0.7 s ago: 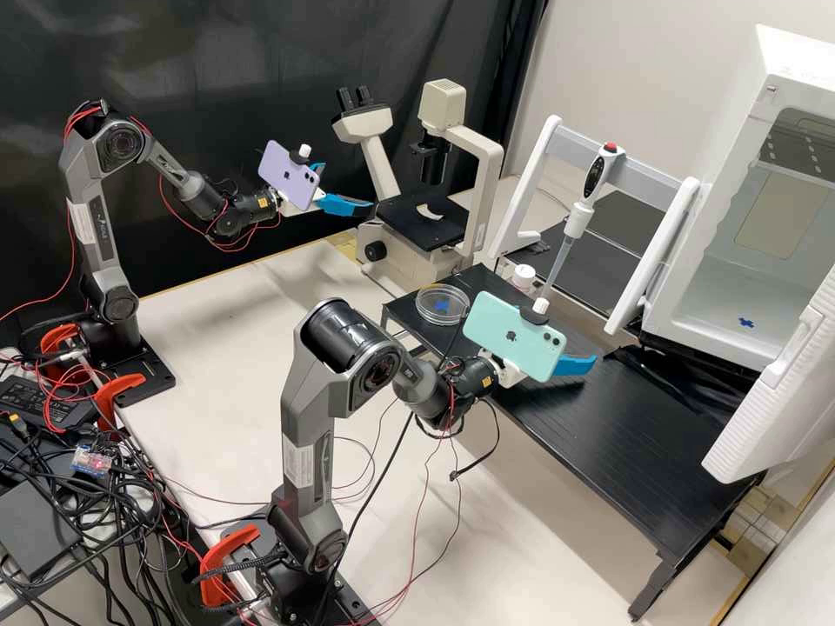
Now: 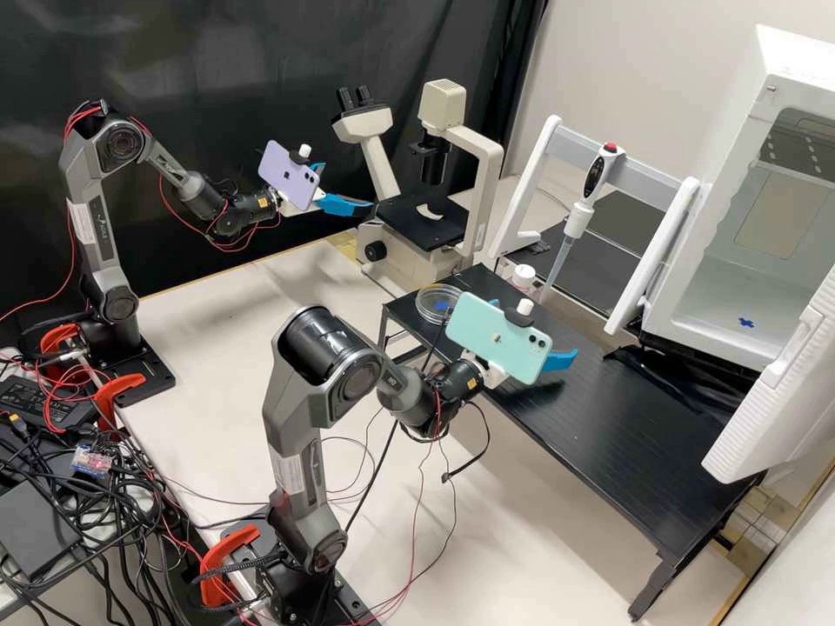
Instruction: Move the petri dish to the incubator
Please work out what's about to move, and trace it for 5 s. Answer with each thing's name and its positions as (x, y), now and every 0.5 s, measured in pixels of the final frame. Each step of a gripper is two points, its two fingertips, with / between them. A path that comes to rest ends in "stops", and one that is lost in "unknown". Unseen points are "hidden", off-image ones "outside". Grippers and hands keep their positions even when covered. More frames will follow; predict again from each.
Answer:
clear petri dish: (442, 304) (442, 304) (442, 304) (442, 304) hidden hidden hidden (442, 303) (451, 305) (467, 309) (482, 313)
robot's right gripper: (568, 354)/(498, 308) (494, 312)/(417, 284) (477, 321)/(402, 296) (468, 312)/(420, 297) (473, 312)/(426, 294) (487, 320)/(415, 292) (489, 318)/(416, 294) (476, 319)/(429, 302) (477, 322)/(430, 304) (477, 322)/(430, 304) (492, 327)/(445, 308)

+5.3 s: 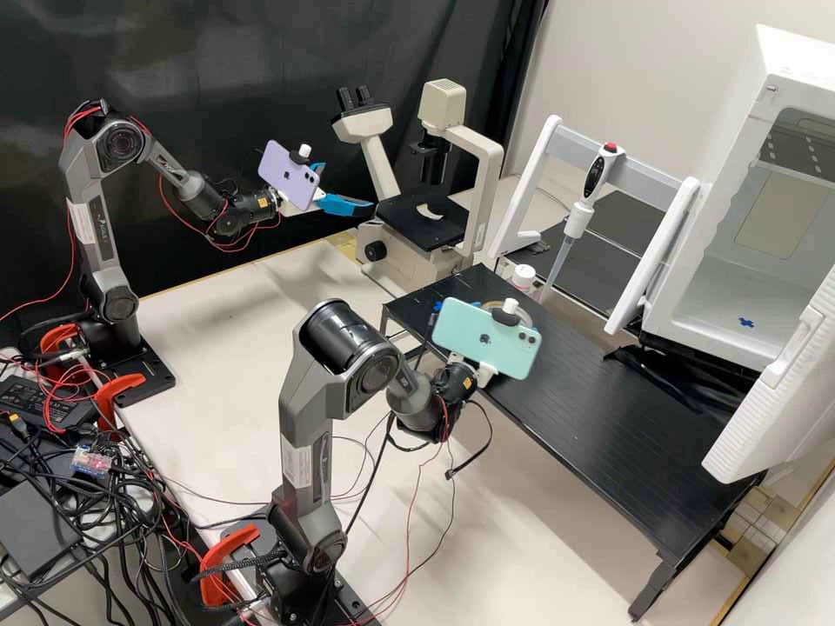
clear petri dish: (505, 321) (609, 343) (699, 355) (728, 340) (748, 331) (756, 327) stops
robot's right gripper: (539, 343)/(493, 318) (634, 365)/(588, 328) (721, 378)/(676, 335) (770, 363)/(725, 319) (774, 350)/(730, 312) (776, 362)/(733, 325) (773, 358)/(730, 322) (783, 368)/(715, 313) (763, 380)/(700, 322) (752, 401)/(687, 336) (658, 371)/(584, 305)

